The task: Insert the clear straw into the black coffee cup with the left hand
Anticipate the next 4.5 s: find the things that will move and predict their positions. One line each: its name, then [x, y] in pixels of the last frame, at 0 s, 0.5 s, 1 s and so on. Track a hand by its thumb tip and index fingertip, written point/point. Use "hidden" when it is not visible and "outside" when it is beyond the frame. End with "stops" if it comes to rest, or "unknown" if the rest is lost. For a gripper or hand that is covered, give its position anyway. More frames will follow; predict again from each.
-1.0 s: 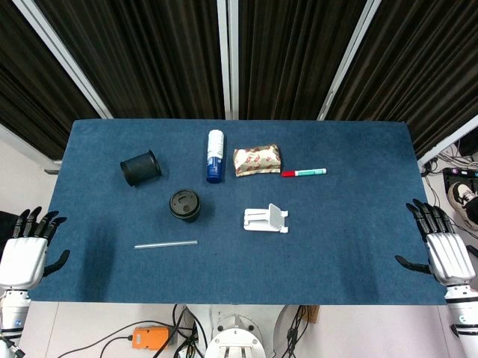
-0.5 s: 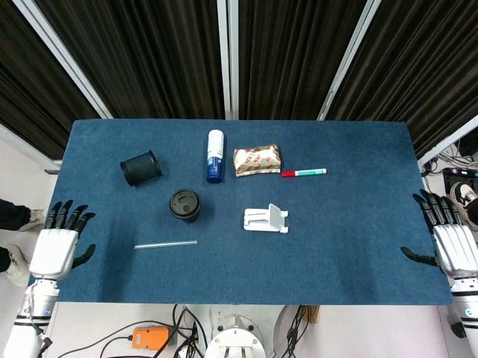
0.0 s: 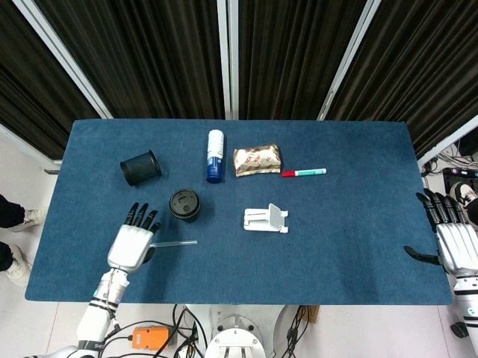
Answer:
clear straw: [166, 245] [166, 245] [166, 245] [161, 243] [145, 219] [174, 184] [185, 185] [183, 187] [185, 190] [187, 206]
left robot hand: [153, 249]/[159, 224] [171, 248]/[176, 222] [170, 246]/[172, 221] [164, 245]/[164, 219] [149, 222]/[145, 214] [176, 186]/[170, 176] [186, 185]/[180, 177] [184, 188]/[179, 180] [187, 193]/[181, 183] [187, 207]/[180, 169]
right robot hand: [405, 248]/[417, 194] [405, 249]/[417, 195] [406, 250]/[417, 197] [404, 250]/[417, 197] [395, 258]/[403, 206] stops

